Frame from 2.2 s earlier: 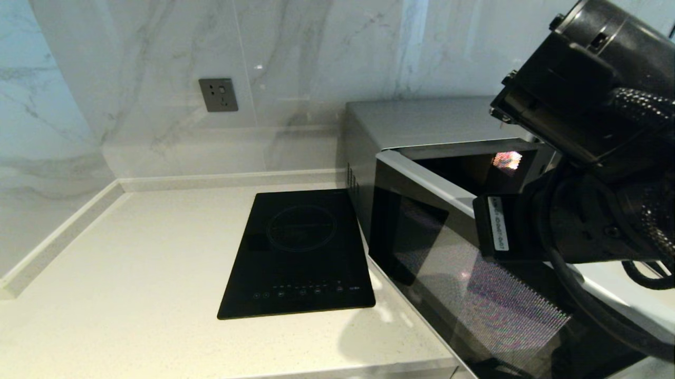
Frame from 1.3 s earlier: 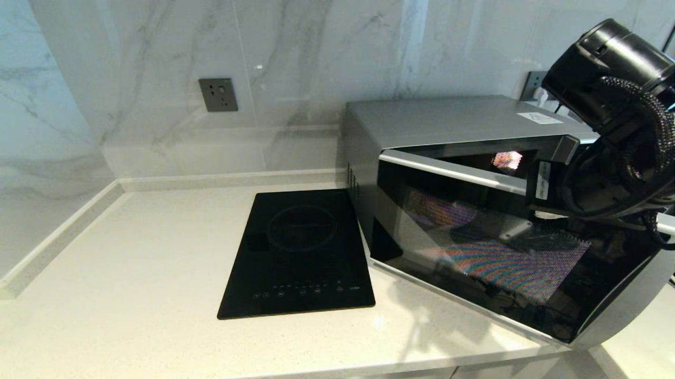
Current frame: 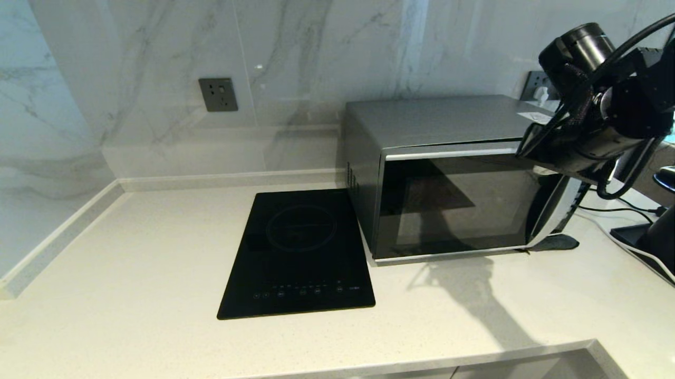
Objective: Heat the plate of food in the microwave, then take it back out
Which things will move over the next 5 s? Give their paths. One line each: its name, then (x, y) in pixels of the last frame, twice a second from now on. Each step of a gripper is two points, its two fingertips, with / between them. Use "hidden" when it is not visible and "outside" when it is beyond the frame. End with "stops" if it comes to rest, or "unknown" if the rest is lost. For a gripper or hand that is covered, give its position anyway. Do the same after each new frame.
robot's right gripper: (542, 169)/(544, 169) (540, 159)/(541, 160) (542, 161)/(543, 161) (545, 159)/(546, 160) (543, 159)/(544, 160) (542, 160)/(544, 161) (540, 162)/(541, 163) (531, 161)/(532, 161) (528, 157)/(529, 158) (526, 156)/(527, 157) (521, 154)/(522, 154)

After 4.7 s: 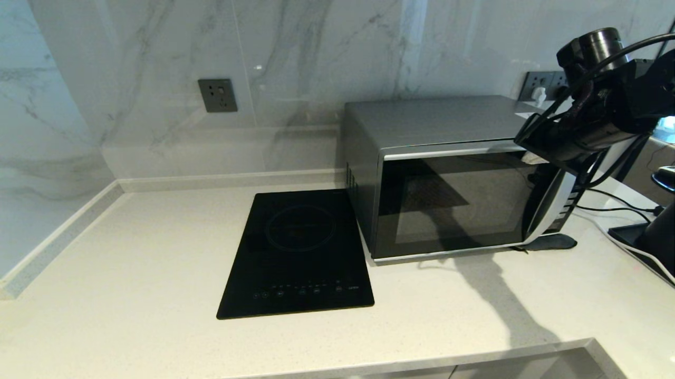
robot's right gripper: (524, 156)/(525, 157) (519, 151)/(520, 152) (542, 144)/(543, 145) (638, 140)/(639, 142) (644, 184)/(644, 185) (616, 214)/(616, 215) (587, 227)/(588, 228) (572, 230)/(572, 231) (565, 228)/(565, 229) (555, 225)/(555, 226) (555, 227)/(555, 228)

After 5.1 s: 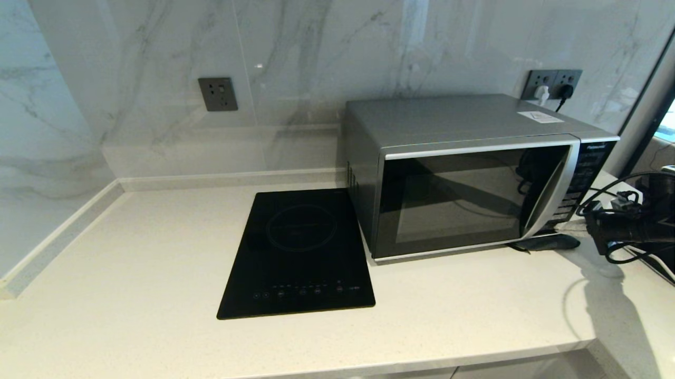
robot's right gripper: (557, 227)/(558, 228) (620, 209)/(620, 211) outside outside outside outside outside stops

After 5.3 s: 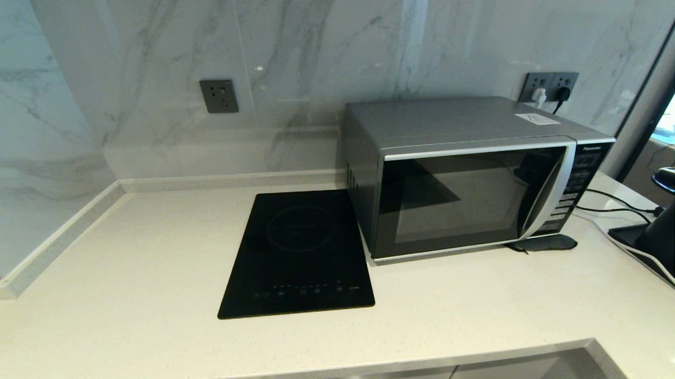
robot's right gripper: outside outside outside outside outside outside (628, 163)/outside (575, 174)/(642, 180) (554, 178)/(616, 184) (547, 179)/(607, 185) (559, 181)/(619, 187)

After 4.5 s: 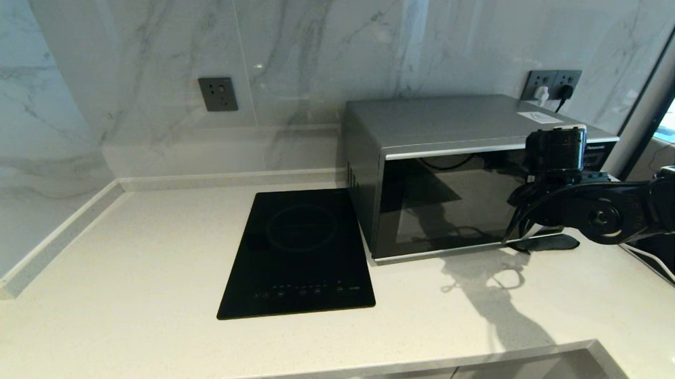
microwave door: (468, 198) (468, 198) (470, 198) (472, 198) (474, 198) (478, 202) stops
robot's right gripper: (547, 180)/(607, 185) (558, 181)/(618, 187) (566, 184)/(616, 189) (578, 184)/(607, 187) (582, 184)/(612, 187) (592, 191)/(604, 193) (592, 194)/(603, 195) (589, 193)/(600, 194) (571, 191)/(616, 195) (582, 159)/(651, 164) (617, 77)/outside

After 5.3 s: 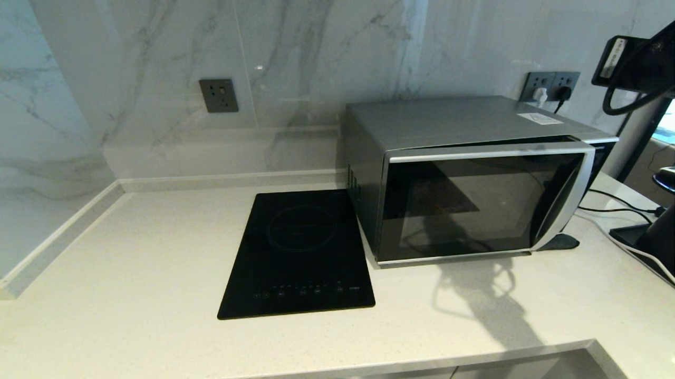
microwave door: (480, 204) (480, 204) (480, 204) (480, 204) (486, 210) (502, 225) (512, 245) (514, 265) (507, 280) (495, 290) (485, 297)
robot's right gripper: (606, 75)/(645, 81) (570, 122)/(571, 123) (562, 127)/(564, 127) (556, 137)/(557, 137) (568, 153)/(570, 153) (597, 165)/(599, 166) (659, 175)/(661, 176) (635, 203)/(637, 203) (586, 220)/(588, 220) (559, 237)/(561, 237) (540, 245)/(542, 245)

